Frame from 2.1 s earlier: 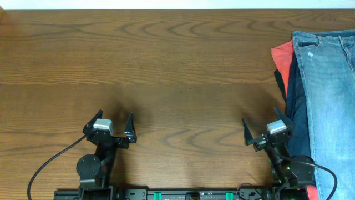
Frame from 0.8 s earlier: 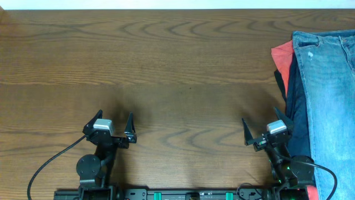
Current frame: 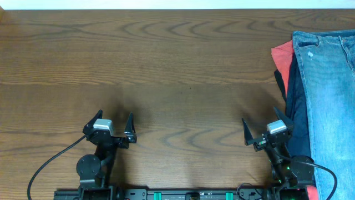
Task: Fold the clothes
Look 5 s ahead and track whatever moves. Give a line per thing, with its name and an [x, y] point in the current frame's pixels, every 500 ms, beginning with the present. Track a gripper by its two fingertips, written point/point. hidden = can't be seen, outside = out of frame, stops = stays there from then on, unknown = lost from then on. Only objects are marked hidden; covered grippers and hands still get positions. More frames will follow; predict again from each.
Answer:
robot's left gripper: [103, 111]/[131, 114] [103, 111]/[131, 113] [107, 109]/[135, 114] [102, 102]/[131, 103] [109, 98]/[136, 93] stops
robot's right gripper: [243, 120]/[273, 108] [240, 122]/[268, 108] [236, 125]/[261, 110] [242, 99]/[268, 92] [232, 82]/[254, 83] [289, 49]/[314, 60] [293, 64]/[310, 72] [303, 71]/[303, 71] [302, 53]/[320, 62] [297, 70]/[304, 72] [306, 72]/[306, 72]

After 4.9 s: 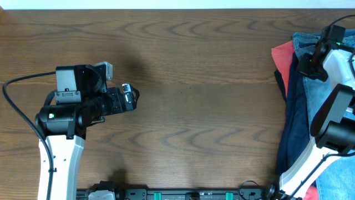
light blue jeans: [332, 109] [332, 107] [332, 109] [332, 109] [332, 109] [332, 109] [332, 109] [333, 109] [338, 108] [313, 114] [248, 122]
robot's left gripper: [112, 98]/[138, 93] [110, 97]/[137, 93] [110, 97]/[137, 93] [110, 97]/[137, 93] [110, 97]/[137, 93] [110, 97]/[137, 93] [110, 97]/[137, 93] [110, 97]/[137, 93] [110, 96]/[137, 92] [70, 77]/[105, 73] [15, 96]/[62, 81]
robot's right gripper: [307, 73]/[307, 73] [320, 54]/[321, 55] [309, 59]/[321, 64] [301, 79]/[305, 81] [301, 78]/[306, 80] [305, 77]/[311, 81] [310, 80]/[310, 80] [313, 80]/[315, 81] [320, 75]/[320, 75] [304, 17]/[304, 17] [140, 88]/[164, 69]

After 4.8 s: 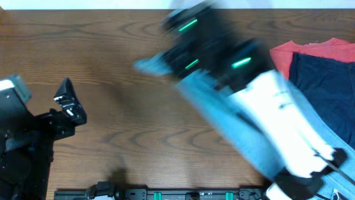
light blue jeans: [265, 128] [223, 113] [223, 113] [222, 114] [216, 115] [130, 117] [127, 117] [127, 117] [127, 114] [127, 112] [126, 111]
robot's left gripper: [24, 90]/[69, 78] [41, 87]/[83, 78] [98, 62]/[124, 61] [115, 73]/[136, 74] [122, 82]/[122, 82] [24, 105]/[24, 105] [11, 95]/[21, 83] [46, 72]/[61, 63] [54, 71]/[69, 62] [52, 70]/[69, 61] [54, 65]/[63, 61]
robot's right gripper: [160, 61]/[176, 51] [187, 49]/[218, 40] [240, 54]/[270, 54] [242, 53]/[272, 54] [241, 54]/[269, 54] [249, 52]/[278, 54] [256, 69]/[275, 73] [235, 99]/[249, 101] [239, 95]/[239, 95] [250, 59]/[257, 61] [237, 66]/[250, 69]

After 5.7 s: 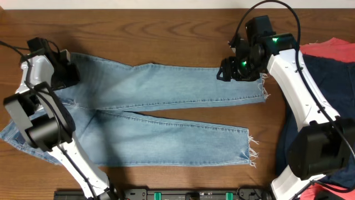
light blue jeans: [126, 111] [112, 116] [108, 117] [108, 117] [113, 115] [123, 110] [126, 111] [126, 111] [127, 110] [127, 108] [127, 105]
robot's left gripper: [75, 81]/[76, 81] [43, 90]/[43, 89] [32, 89]/[38, 82] [32, 64]/[44, 55] [39, 64]/[53, 55] [39, 64]/[54, 56] [38, 72]/[56, 63] [5, 99]/[23, 83] outside/[1, 108] outside outside
robot's right gripper: [218, 77]/[233, 77] [217, 86]/[234, 85] [216, 92]/[233, 93] [225, 75]/[241, 79] [223, 75]/[225, 76] [243, 46]/[250, 49] [247, 71]/[259, 77] [237, 101]/[255, 104] [237, 144]/[251, 148] [240, 153]/[252, 158] [245, 144]/[245, 144]

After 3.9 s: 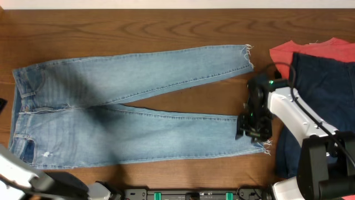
light blue jeans: [126, 111] [127, 108] [127, 106] [127, 103] [127, 102] [127, 102] [127, 102] [127, 101] [132, 99] [140, 95] [148, 92]
robot's left gripper: outside/[0, 104] outside outside outside/[2, 134] [18, 174]/[23, 154] [27, 178]/[31, 161] [30, 178]/[34, 164] [30, 168]/[31, 167] [28, 168]/[29, 167] [2, 162]/[2, 161] [2, 157]/[2, 156]
robot's right gripper: [237, 139]/[250, 142] [240, 155]/[253, 160] [244, 148]/[244, 148] [257, 114]/[257, 114] [257, 111]/[257, 111] [257, 110]/[257, 110] [257, 109]/[257, 109] [257, 109]/[257, 109] [262, 106]/[262, 106] [280, 82]/[280, 82] [289, 60]/[289, 60]

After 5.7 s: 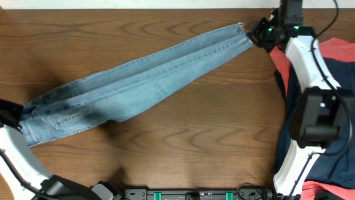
light blue jeans: [126, 88] [121, 87] [121, 87] [120, 87] [127, 89] [145, 91] [152, 92] [152, 92] [152, 92] [152, 92] [166, 87]
robot's left gripper: [6, 117]/[6, 116] [6, 122]/[16, 104] [20, 134]/[30, 117] [31, 140]/[41, 123] [25, 138]/[36, 121] [25, 120]/[39, 104] [52, 110]/[60, 103] [51, 110]/[58, 104] [50, 110]/[50, 109] [36, 119]/[47, 107] [60, 115]/[64, 110]
robot's right gripper: [248, 34]/[249, 34] [224, 36]/[241, 49] [235, 38]/[255, 46] [232, 38]/[246, 45] [249, 60]/[249, 60] [273, 49]/[273, 49] [274, 50]/[274, 50] [274, 50]/[274, 50] [274, 50]/[274, 50] [274, 50]/[274, 50] [291, 44]/[291, 44]

